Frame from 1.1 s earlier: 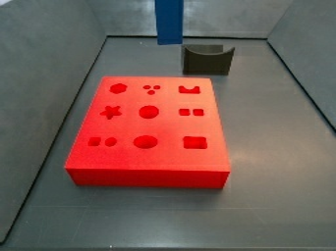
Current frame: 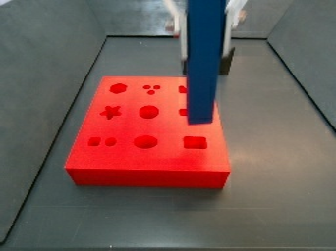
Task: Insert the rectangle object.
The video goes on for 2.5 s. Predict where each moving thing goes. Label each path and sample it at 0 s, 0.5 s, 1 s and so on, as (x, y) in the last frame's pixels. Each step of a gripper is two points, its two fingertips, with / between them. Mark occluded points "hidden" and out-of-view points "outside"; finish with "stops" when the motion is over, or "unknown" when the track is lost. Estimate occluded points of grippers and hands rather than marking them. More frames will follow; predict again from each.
blue rectangular block: (204, 56) (201, 66) (201, 75) (193, 90) (195, 100) (196, 105)
robot gripper: (184, 59)/(225, 56) (183, 72)/(222, 69) (183, 82)/(222, 78) (176, 97)/(211, 93) (178, 106)/(212, 102) (180, 112)/(212, 107)

